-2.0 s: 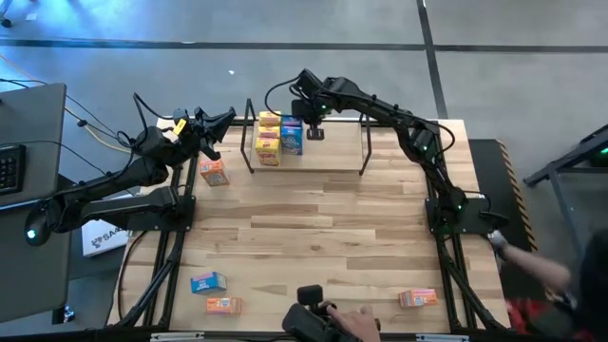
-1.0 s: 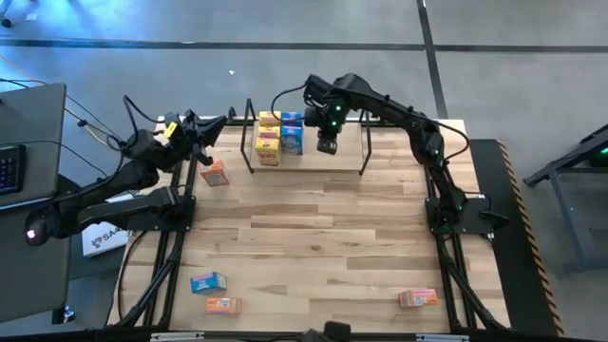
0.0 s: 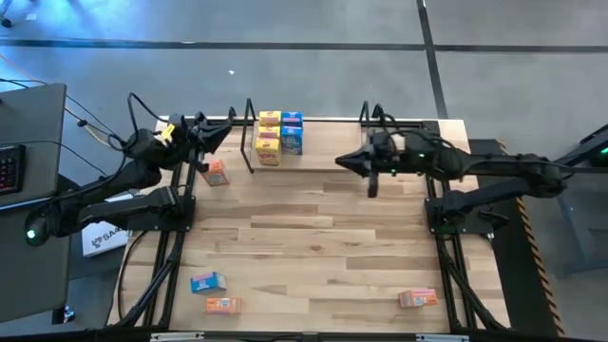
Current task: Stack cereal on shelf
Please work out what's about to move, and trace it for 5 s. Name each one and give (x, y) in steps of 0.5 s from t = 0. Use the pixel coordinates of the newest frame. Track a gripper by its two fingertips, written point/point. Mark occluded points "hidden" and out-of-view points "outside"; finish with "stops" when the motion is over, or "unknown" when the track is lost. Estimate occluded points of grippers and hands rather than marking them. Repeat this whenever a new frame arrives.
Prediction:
robot's left gripper: (231, 126)/(231, 127) (237, 130)/(237, 130) (248, 164)/(243, 174) (212, 220)/(203, 231) (204, 272)/(201, 288) (201, 271)/(200, 288) (203, 271)/(204, 287) (206, 275)/(206, 292) (207, 270)/(208, 287) stops
robot's right gripper: (336, 160)/(336, 160) (344, 157)/(344, 157) (345, 148)/(345, 148) (347, 139)/(347, 139) (346, 142)/(346, 142) (346, 147)/(347, 147) stops

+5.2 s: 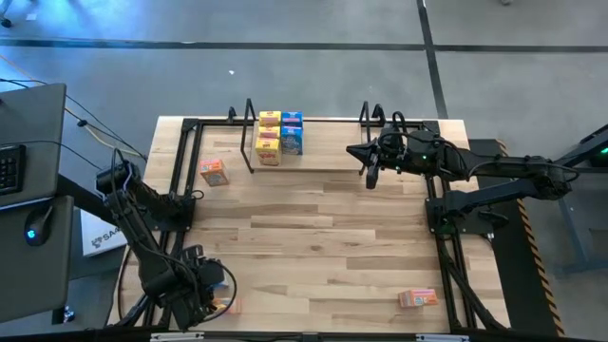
blue cereal box: (211, 280) (209, 275) (223, 239) (264, 177) (287, 149) (292, 153) stops
robot's left gripper: (209, 273)/(213, 289) (209, 273)/(211, 285) (213, 230)/(213, 243) (258, 169)/(258, 181) (276, 140)/(275, 152) (289, 149)/(288, 160) (291, 151)/(289, 161) (290, 150)/(288, 161) (290, 147)/(288, 160) (290, 146)/(288, 159) (289, 137)/(290, 147)
robot's right gripper: (347, 149)/(347, 149) (347, 149)/(347, 149) (347, 149)/(347, 148) (347, 138)/(347, 138) (353, 123)/(353, 123) (352, 124)/(352, 124) (353, 124)/(353, 124) (353, 124)/(353, 124) (353, 124)/(353, 124) (353, 124)/(353, 124) (340, 129)/(340, 129)

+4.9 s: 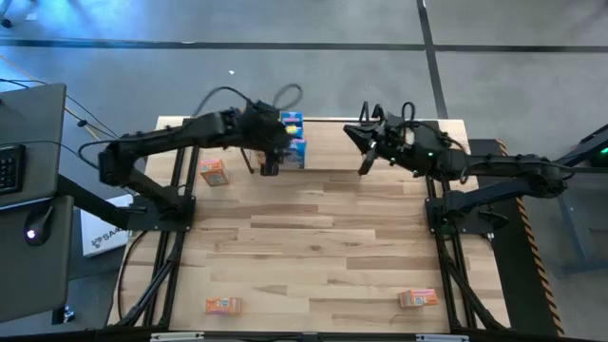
robot's left gripper: (291, 140)/(291, 153) (270, 130)/(270, 130) (248, 132)/(248, 132) (248, 131)/(248, 131) (248, 131)/(248, 131) (248, 131)/(248, 131) (247, 138)/(247, 138) (247, 154)/(247, 154) (248, 167)/(248, 167) stops
robot's right gripper: (345, 126)/(345, 126) (319, 148)/(319, 148) (315, 164)/(315, 164) (304, 154)/(304, 154) (305, 151)/(305, 151) (302, 157)/(302, 157) (319, 160)/(319, 160) (338, 179)/(338, 179) (339, 157)/(339, 157) (349, 200)/(348, 188) (397, 264)/(401, 245)

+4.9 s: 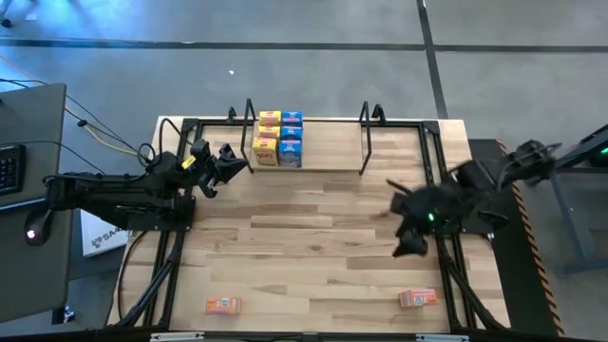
orange cereal box: (418, 298) (418, 298) hidden hidden hidden (354, 263) (336, 220) (334, 158) (330, 134) stops
robot's left gripper: (248, 163)/(248, 163) (248, 162)/(248, 162) (248, 162)/(248, 162) (248, 162)/(248, 162) (248, 162)/(248, 162) (248, 162)/(248, 162) (245, 161)/(245, 161) (239, 158)/(239, 158) (238, 149)/(238, 149) stops
robot's right gripper: (393, 255)/(395, 237) (413, 307)/(414, 280) (420, 308)/(420, 279) (420, 313)/(420, 284) (417, 308)/(417, 288) (380, 286)/(380, 277) (325, 209)/(327, 200) (327, 142)/(329, 133) (322, 138)/(323, 130) stops

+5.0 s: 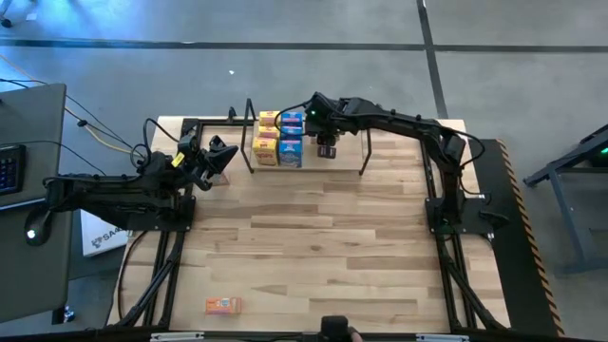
robot's right gripper: (320, 137)/(321, 129) (314, 136)/(316, 124) (313, 130)/(316, 116) (345, 142)/(345, 141) (343, 137)/(343, 137) (333, 138)/(333, 138) (334, 131)/(334, 131) (335, 136)/(335, 136) (332, 124)/(332, 124) (338, 116)/(338, 116) (335, 133)/(335, 133)

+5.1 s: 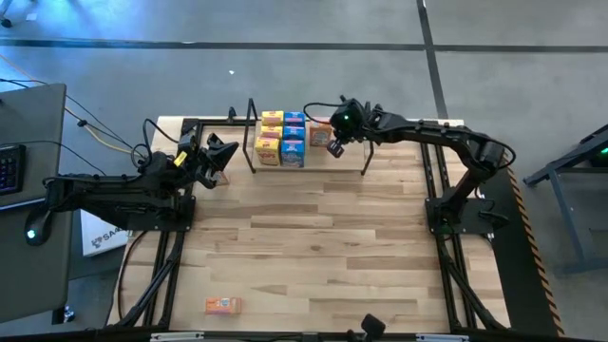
orange cereal box: (214, 173) (214, 173) (214, 173) (214, 173) (214, 173) (214, 173) (214, 173) (214, 173) (216, 181) (262, 187) (310, 167)
robot's left gripper: (238, 144)/(238, 144) (238, 144)/(238, 144) (241, 143)/(242, 146) (212, 153)/(220, 166) (212, 160)/(218, 174) (209, 159)/(214, 172) (211, 161)/(214, 174) (212, 165)/(215, 175) (210, 172)/(213, 177) (243, 190)/(244, 196) (304, 165)/(305, 173)
robot's right gripper: (333, 132)/(333, 132) (338, 119)/(338, 119) (335, 143)/(335, 143) (321, 165)/(321, 165) (321, 171)/(321, 171) (321, 173)/(321, 173) (321, 173)/(321, 173) (321, 173)/(321, 173) (320, 163)/(320, 163) (331, 135)/(331, 135) (334, 126)/(334, 126)

